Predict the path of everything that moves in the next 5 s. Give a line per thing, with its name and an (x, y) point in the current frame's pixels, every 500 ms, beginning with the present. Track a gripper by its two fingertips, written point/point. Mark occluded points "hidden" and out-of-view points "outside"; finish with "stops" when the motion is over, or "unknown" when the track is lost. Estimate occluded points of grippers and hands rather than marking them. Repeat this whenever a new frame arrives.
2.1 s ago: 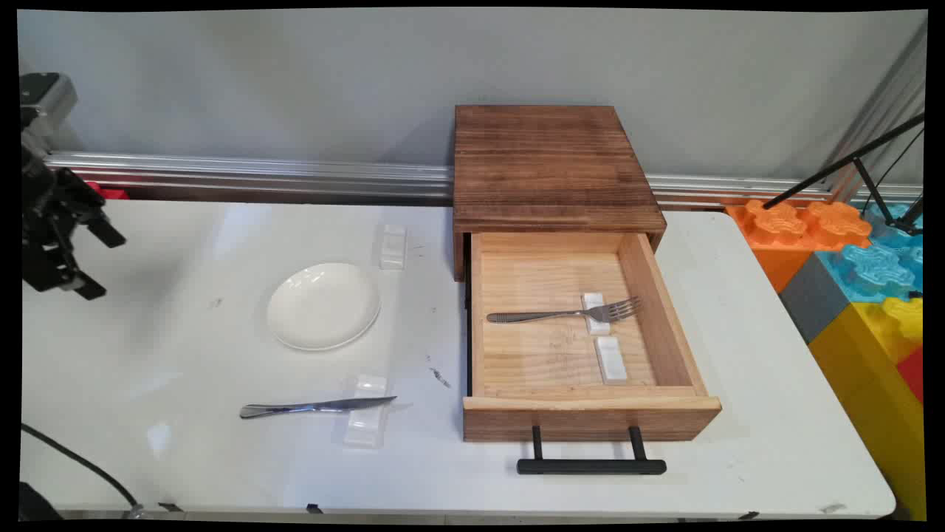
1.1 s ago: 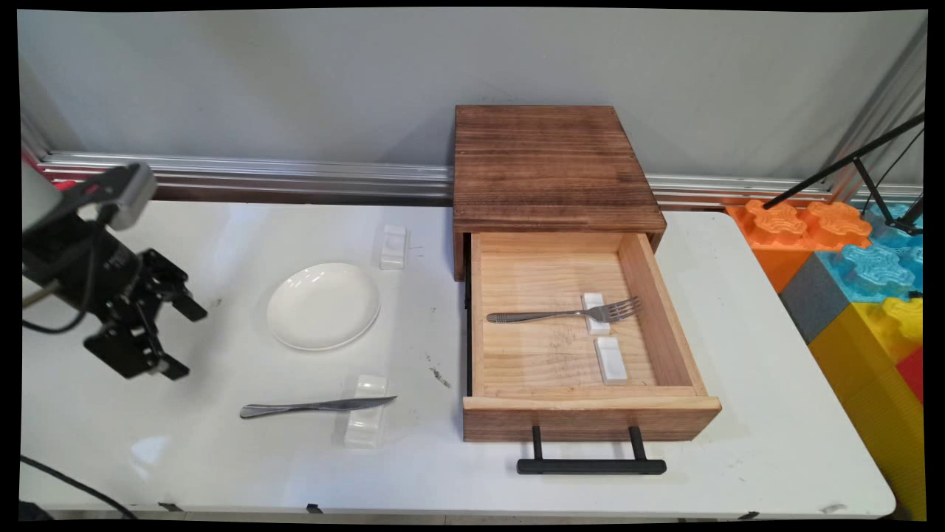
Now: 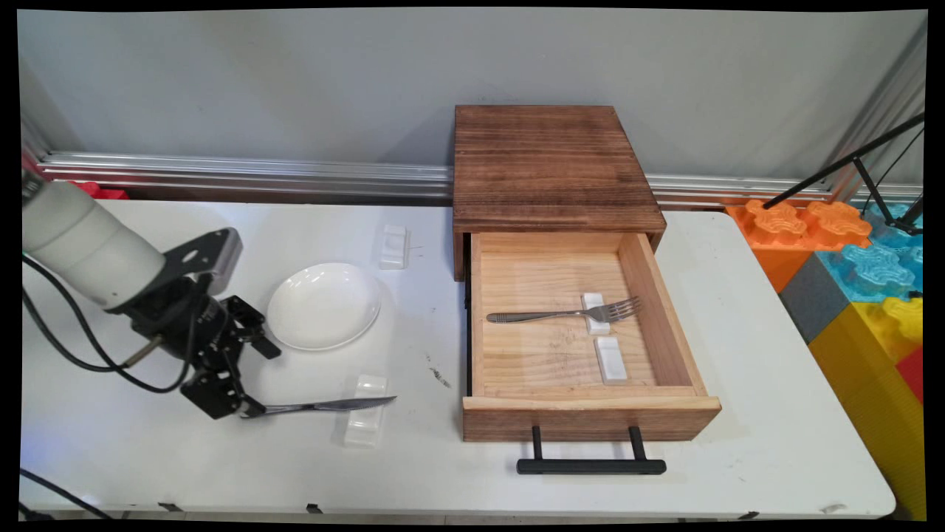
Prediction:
silver table knife: (317, 406) (317, 406) (317, 406) (317, 406) (317, 406) (317, 406) (317, 406) (317, 403) (319, 384) (331, 349) (369, 308)
black robot gripper: (258, 412)/(276, 355) (281, 422)/(298, 364) (289, 432)/(306, 372) (292, 432)/(310, 373) (297, 432)/(314, 374) (307, 428)/(320, 384) (313, 414)/(317, 402) (311, 411)/(315, 398) (312, 393)/(318, 380) (325, 359)/(329, 345) (362, 320)/(367, 305)

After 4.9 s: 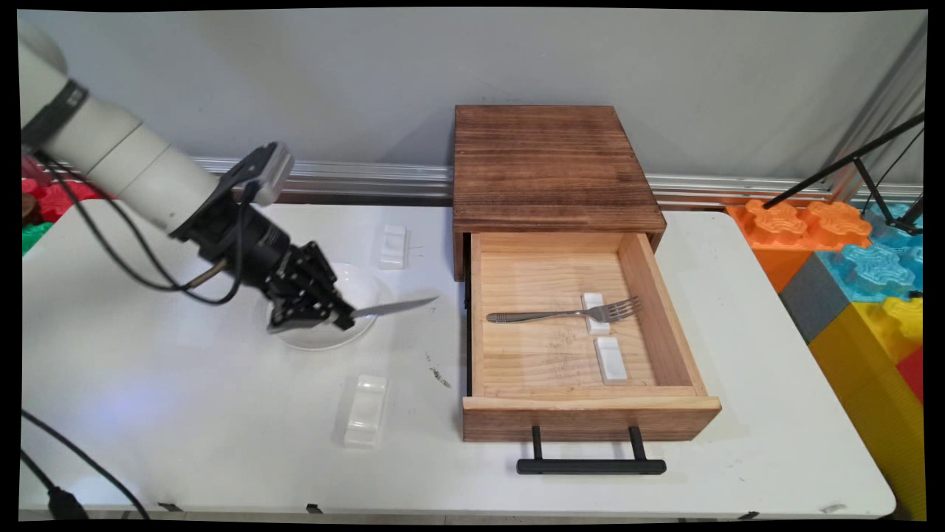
silver table knife: (354, 313) (410, 294) (461, 284) (506, 287) (551, 291) (566, 310) (580, 328) (580, 341) (579, 352) (577, 357) (574, 361)
black robot gripper: (347, 325)/(351, 310) (404, 306)/(408, 291) (456, 296)/(459, 281) (501, 299)/(502, 284) (545, 303)/(545, 288) (561, 320)/(560, 306) (577, 337)/(576, 324) (577, 350)/(576, 336) (576, 361)/(574, 347) (573, 366)/(571, 353) (570, 369)/(569, 358)

